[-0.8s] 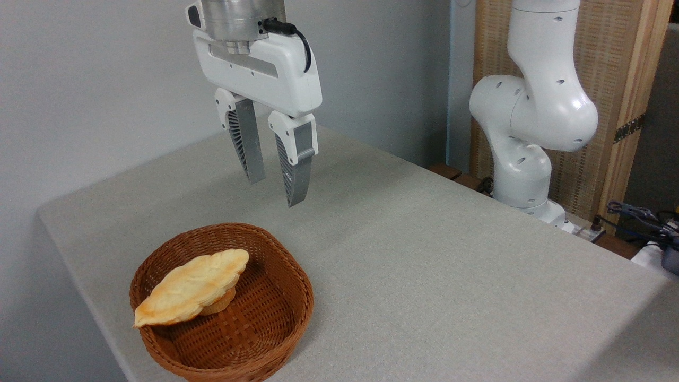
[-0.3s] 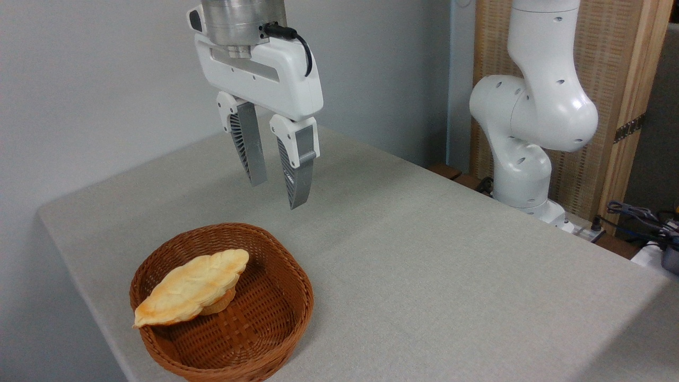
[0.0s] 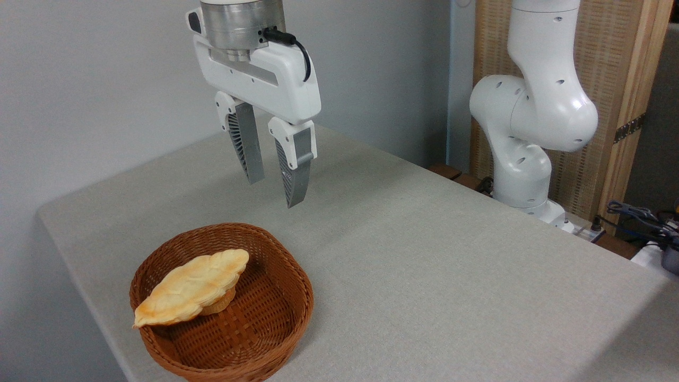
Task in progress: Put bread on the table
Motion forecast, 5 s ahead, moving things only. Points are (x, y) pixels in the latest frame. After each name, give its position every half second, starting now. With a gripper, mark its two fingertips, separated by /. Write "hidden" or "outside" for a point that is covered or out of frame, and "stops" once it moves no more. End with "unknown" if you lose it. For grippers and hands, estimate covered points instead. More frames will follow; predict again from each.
long pale yellow bread: (192, 288) (192, 288) (192, 288) (192, 288) (192, 288) (188, 289) (185, 291) (184, 292) (184, 293) (184, 296) (183, 299)
white robot gripper with grey fingers: (255, 183)/(292, 206) (226, 211)/(269, 235) (222, 228)/(263, 251) (218, 245)/(256, 268) (212, 259)/(248, 282) (201, 263)/(236, 287) (197, 264)/(230, 291) (195, 266)/(227, 295) (191, 270)/(224, 301) (189, 277)/(225, 308) (181, 281)/(216, 313)

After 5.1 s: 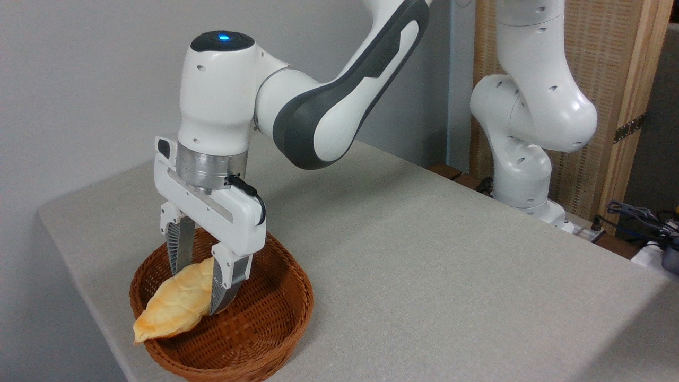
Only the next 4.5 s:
long pale yellow bread: (182, 299) (186, 298) (188, 285) (207, 253) (248, 192) (281, 144) (283, 152) (297, 184) (310, 215) (321, 241)
white robot gripper with grey fingers: (179, 281)/(214, 314) (188, 285)/(207, 306) (190, 270)/(208, 288) (207, 235)/(225, 254) (247, 174)/(266, 194) (278, 125)/(300, 146) (274, 125)/(300, 152) (263, 138)/(291, 163) (252, 151)/(281, 175) (243, 161)/(274, 184)

